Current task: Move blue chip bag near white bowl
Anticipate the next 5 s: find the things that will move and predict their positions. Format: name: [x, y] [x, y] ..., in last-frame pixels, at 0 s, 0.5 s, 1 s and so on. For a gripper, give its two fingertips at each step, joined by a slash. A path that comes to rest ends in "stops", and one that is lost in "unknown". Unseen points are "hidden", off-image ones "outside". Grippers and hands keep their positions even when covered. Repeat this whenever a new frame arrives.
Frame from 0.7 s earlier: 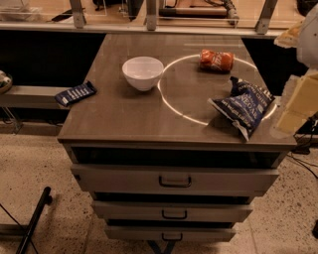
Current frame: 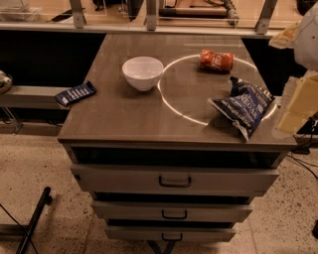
blue chip bag: [244, 106] [244, 106] [244, 106] [244, 106] [244, 106] [244, 106] [244, 106] [243, 103] [242, 95] [234, 85] [211, 80]
robot gripper with yellow fingers: [269, 43]/[278, 136] [244, 49]/[273, 128] [234, 51]/[273, 125] [233, 51]/[277, 123] [233, 51]/[283, 118] [229, 62]/[284, 119] [232, 80]/[274, 119] [236, 92]/[261, 114] [238, 85]/[255, 101] [231, 76]/[244, 89] [209, 70]/[221, 83]

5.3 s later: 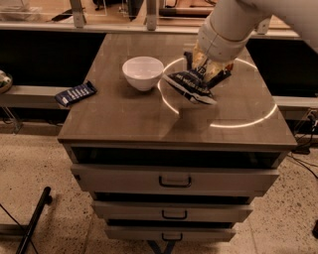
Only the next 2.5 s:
blue chip bag: [196, 79] [187, 81] [180, 83] [176, 88] stops
robot gripper with yellow fingers: [194, 69]/[206, 82] [184, 71]/[195, 83] [177, 73]/[188, 86] [168, 78]/[189, 95] [165, 62]/[205, 101] [169, 45]/[218, 101]

